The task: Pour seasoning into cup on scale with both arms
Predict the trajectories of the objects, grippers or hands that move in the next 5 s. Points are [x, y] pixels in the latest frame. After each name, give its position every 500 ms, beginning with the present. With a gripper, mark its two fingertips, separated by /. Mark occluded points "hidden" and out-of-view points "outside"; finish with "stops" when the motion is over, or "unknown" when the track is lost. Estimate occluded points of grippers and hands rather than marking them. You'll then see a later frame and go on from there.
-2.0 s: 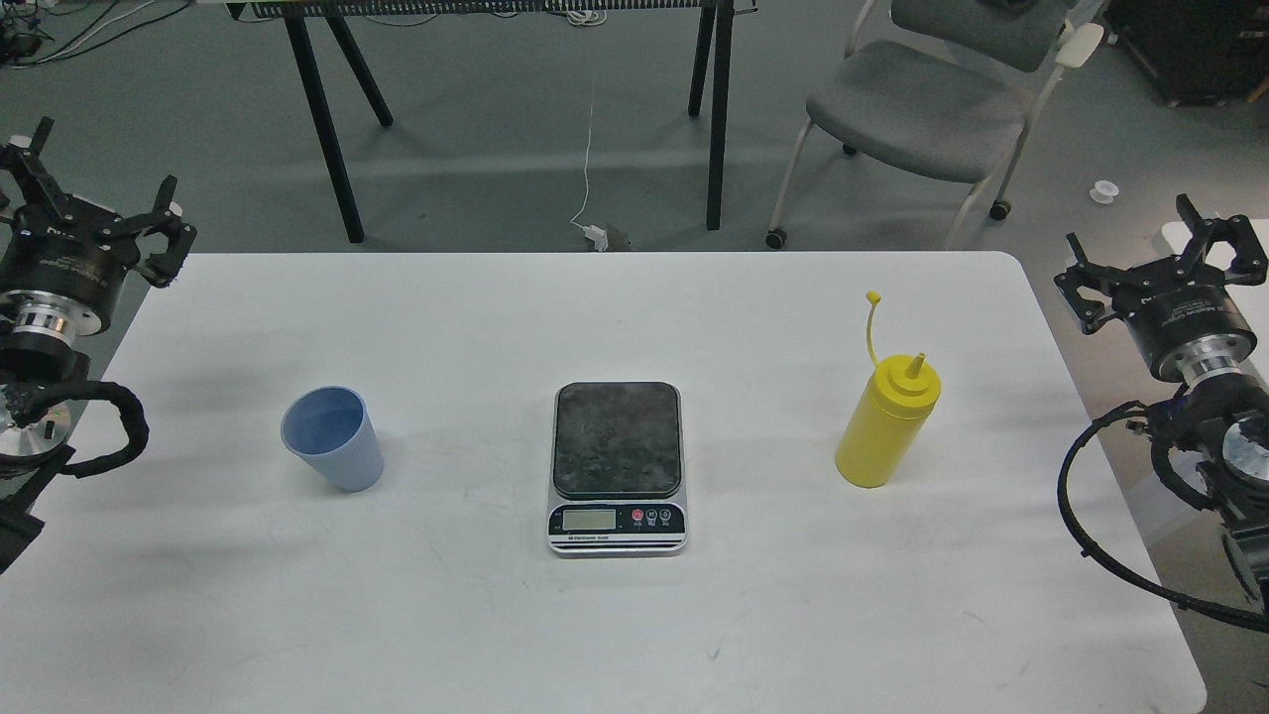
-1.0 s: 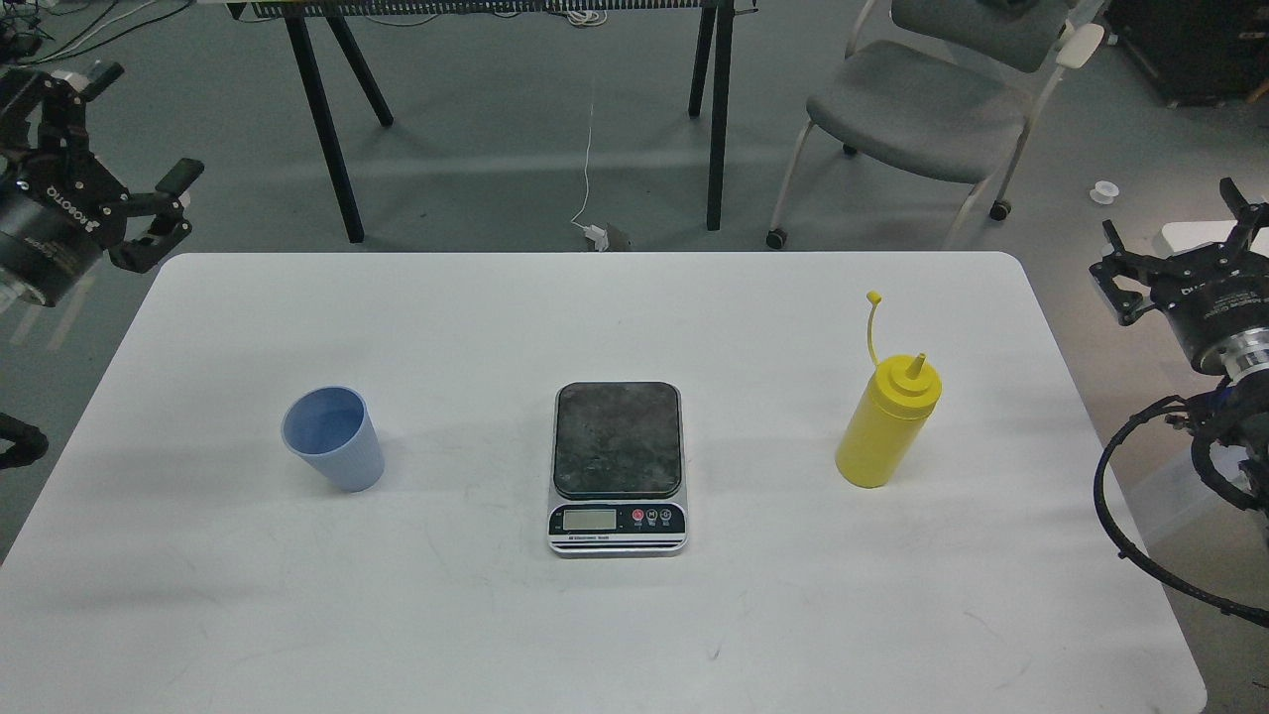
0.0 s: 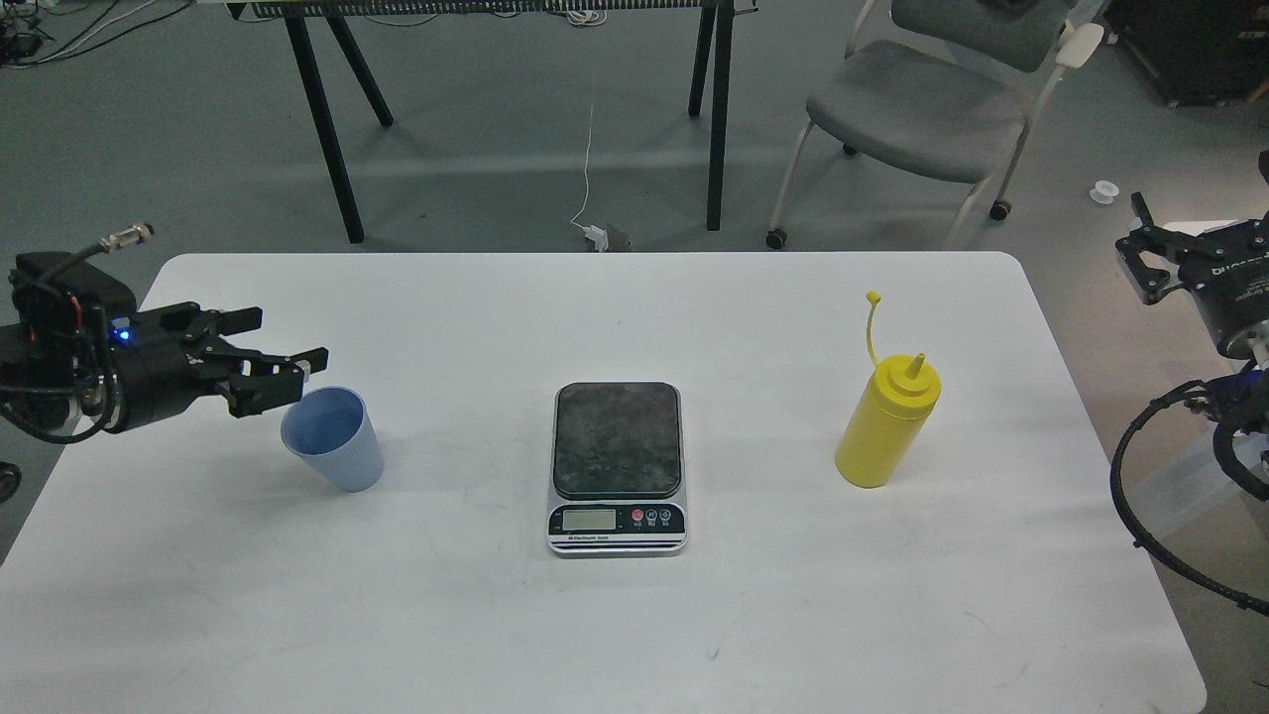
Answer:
blue plastic cup: [333, 438] [333, 438] [345, 428] [495, 347] [623, 386] [636, 408] [628, 417] stops
robot's left gripper: [324, 362]/[269, 326] [332, 408]/[307, 388] [326, 399]/[324, 398] [479, 300]/[477, 298] [640, 340]/[638, 338] [628, 384]/[622, 376] [646, 373]/[601, 324] [656, 52]/[617, 106] outside outside/[325, 4] outside/[321, 6]
robot's right gripper: [1265, 154]/[1146, 190] outside/[1166, 200] outside/[1171, 204] outside/[1215, 213] outside/[1252, 226] outside/[1255, 223] outside/[1267, 227] outside outside/[1236, 354] [1113, 417]/[1022, 443] [994, 400]/[909, 433]

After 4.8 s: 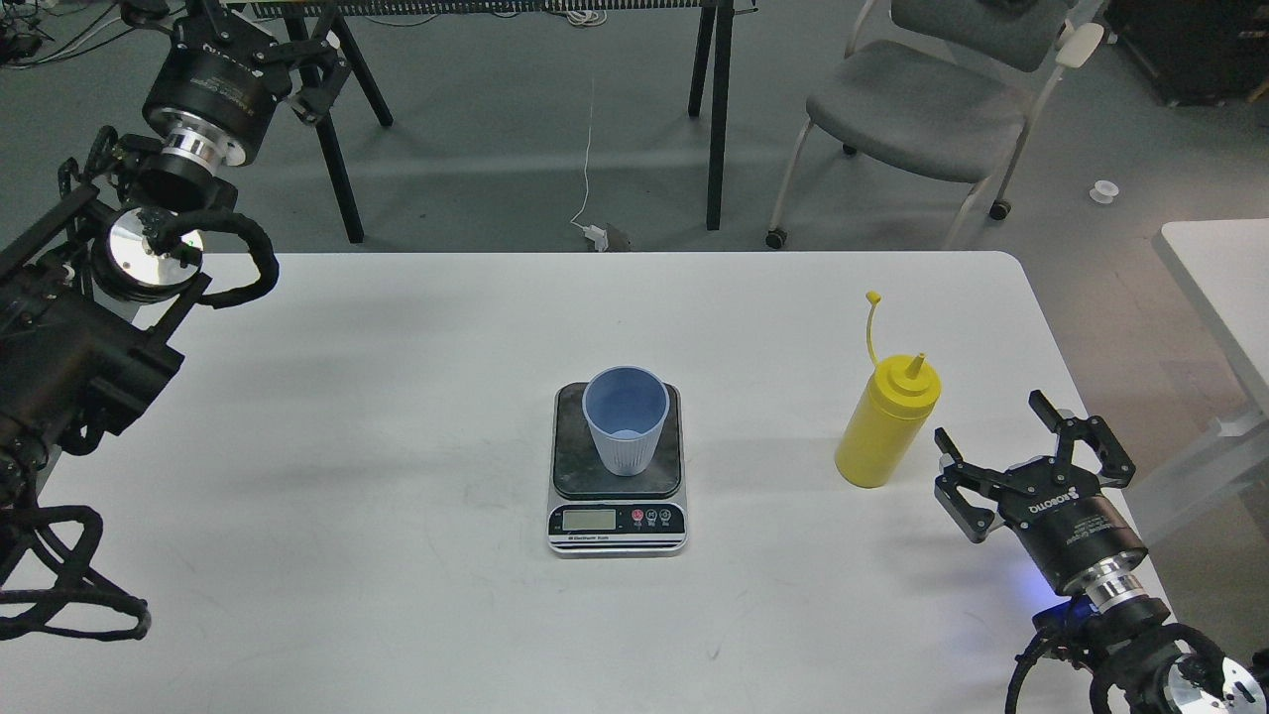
yellow squeeze bottle: [886, 420] [886, 420] [892, 407] [892, 397] [885, 377] [925, 237] [761, 240] [679, 241] [665, 252] [712, 235] [838, 175]
robot's left gripper: outside/[325, 6] outside outside outside/[294, 0] outside outside outside outside outside outside outside
robot's right gripper: [1034, 393]/[946, 425] [953, 415]/[871, 442] [956, 407]/[884, 426] [929, 393]/[852, 410] [900, 366]/[863, 375] [940, 214]/[901, 237] [753, 199]/[750, 226] [636, 233]/[655, 240] [640, 269]/[664, 257] [668, 223]/[692, 214] [844, 60]/[847, 84]

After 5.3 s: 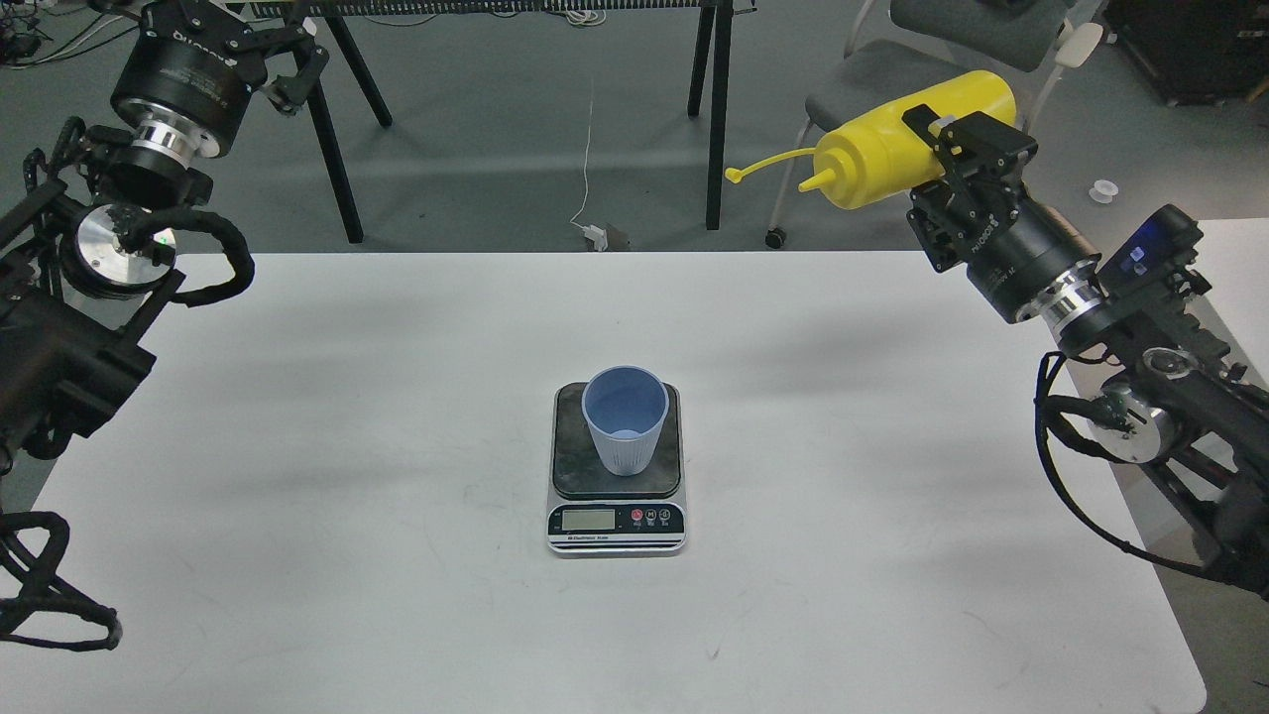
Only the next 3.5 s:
yellow squeeze bottle: [912, 141] [908, 259] [902, 371] [904, 408] [914, 422] stops
robot's left gripper: outside outside/[299, 16] outside/[305, 20] outside/[312, 21] outside/[312, 22] outside/[310, 21] outside/[293, 20] [142, 47]/[251, 104]
robot's right gripper: [909, 115]/[896, 145] [941, 237]/[910, 261] [914, 359]/[882, 372] [926, 393]/[883, 405] [951, 404]/[874, 426] [982, 452]/[899, 476] [1198, 336]/[1092, 375] outside/[1155, 157]

